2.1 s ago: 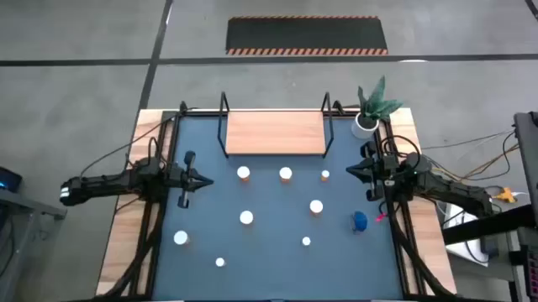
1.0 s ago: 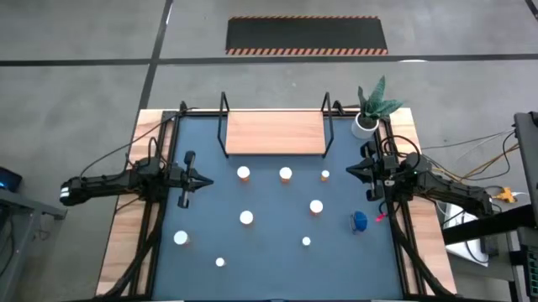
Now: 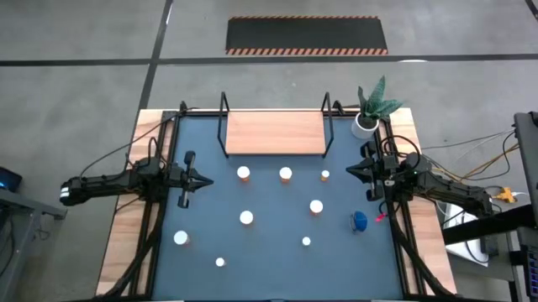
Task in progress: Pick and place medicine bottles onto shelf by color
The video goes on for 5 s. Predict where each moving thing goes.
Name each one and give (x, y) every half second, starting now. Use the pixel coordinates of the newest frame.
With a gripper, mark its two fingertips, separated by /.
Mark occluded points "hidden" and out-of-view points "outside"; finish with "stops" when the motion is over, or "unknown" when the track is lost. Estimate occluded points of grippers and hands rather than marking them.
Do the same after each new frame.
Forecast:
robot's left gripper: (215, 184)/(215, 184) (215, 183)/(215, 183) (209, 180)/(209, 180) (201, 173)/(201, 173) (196, 171)/(196, 171) stops
robot's right gripper: (340, 171)/(340, 171) (341, 169)/(341, 169) (342, 156)/(342, 156) (345, 149)/(345, 149) (346, 145)/(346, 145) (326, 147)/(326, 147) (302, 155)/(302, 155) (283, 161)/(283, 161) (281, 170)/(281, 170) (284, 176)/(284, 163) (286, 180)/(286, 162)

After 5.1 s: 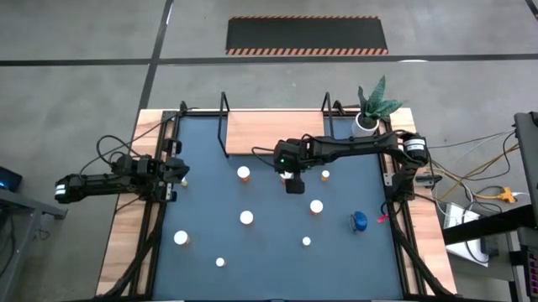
orange pill bottle with white cap: (286, 175) (286, 175) (286, 175) (286, 175) (285, 175) (284, 175) (268, 163) (251, 150) (247, 136) stops
robot's right gripper: (285, 180)/(285, 162) (283, 179)/(284, 161) (286, 180)/(288, 163) (282, 181)/(284, 164) (283, 180)/(285, 167) (283, 178)/(285, 168) (266, 161)/(270, 151) (249, 153)/(251, 143) (249, 144)/(252, 135) (249, 143)/(252, 132) (259, 135)/(262, 128)

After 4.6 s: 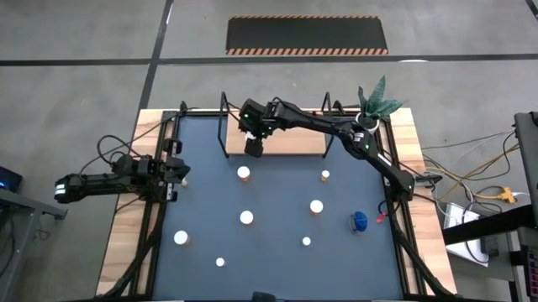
orange pill bottle with white cap: (250, 135) (247, 138) (244, 140) (241, 142) (238, 143) stops
robot's left gripper: (197, 170)/(197, 170) (197, 170)/(197, 170) (197, 170)/(197, 170) (197, 170)/(197, 170) (197, 170)/(197, 170) (195, 169)/(195, 169) (195, 169)/(195, 169) (200, 156)/(200, 156) (219, 149)/(219, 149) (193, 170)/(193, 170) (189, 177)/(189, 177)
robot's right gripper: (249, 142)/(253, 130) (261, 134)/(262, 130) (255, 137)/(256, 136) (245, 139)/(246, 138) (248, 140)/(248, 139) (258, 164)/(258, 164) (279, 199)/(279, 199) (298, 209)/(298, 209) (312, 205)/(312, 205) stops

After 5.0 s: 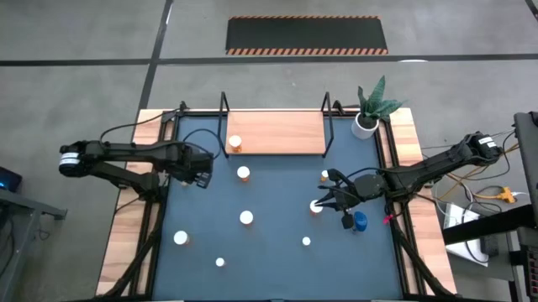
small pill bottle with white cap: (183, 180) (183, 180) (183, 180) (183, 180) (183, 180) (184, 182) (188, 186) (220, 201) hidden hidden hidden
robot's left gripper: (189, 177)/(189, 177) (181, 178)/(190, 181) (178, 178)/(188, 182) (176, 176)/(186, 181) (177, 176)/(186, 180) (182, 177)/(189, 181) (186, 183)/(191, 185) (221, 197)/(225, 199) (269, 199)/(271, 203) (278, 165)/(279, 170) (265, 146)/(268, 150)
robot's right gripper: (315, 205)/(315, 205) (316, 206)/(316, 205) (316, 206)/(316, 205) (316, 206)/(316, 205) (316, 206)/(316, 206) (316, 206)/(316, 206) (316, 206)/(316, 206) (318, 206)/(318, 206) (322, 204)/(322, 204) (331, 203)/(331, 203) (331, 203)/(331, 202)

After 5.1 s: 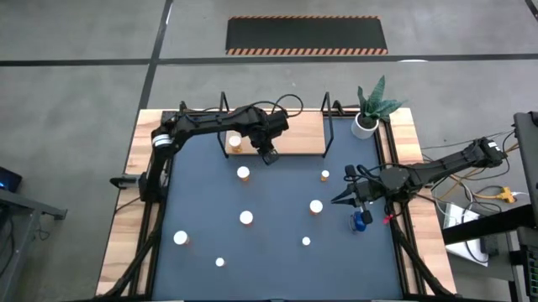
robot's left gripper: (263, 145)/(265, 149) (261, 143)/(263, 146) (260, 143)/(262, 147) (259, 141)/(262, 147) (257, 137)/(261, 145) (265, 141)/(268, 149) (284, 186)/(283, 196) (276, 189)/(275, 200) (264, 184)/(263, 195) (260, 182)/(259, 194) (260, 183)/(259, 194)
robot's right gripper: (331, 203)/(331, 202) (331, 203)/(331, 203) (331, 203)/(331, 203) (331, 203)/(331, 203) (331, 203)/(331, 203) (330, 201)/(330, 201) (325, 201)/(325, 200) (316, 204)/(316, 203) (316, 204)/(316, 204) (319, 214)/(319, 202) (317, 216)/(318, 199)

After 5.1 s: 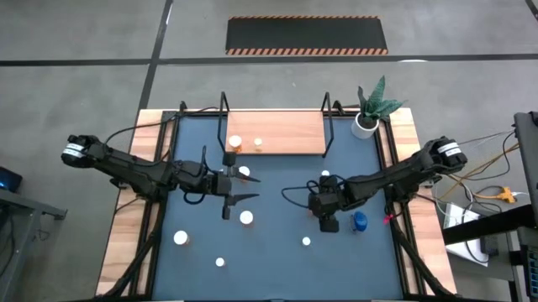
orange pill bottle with white cap: (316, 208) (314, 208) (304, 201) (294, 192) (282, 169) (277, 155) (277, 146) (277, 140) stops
robot's left gripper: (260, 183)/(259, 194) (260, 183)/(259, 194) (253, 179)/(252, 190) (240, 175)/(239, 187) (233, 172)/(233, 184) stops
robot's right gripper: (317, 217)/(317, 199) (314, 214)/(314, 203) (310, 213)/(311, 202) (293, 192)/(295, 181) (280, 170)/(282, 159) (272, 151)/(274, 141) (274, 145)/(276, 136) stops

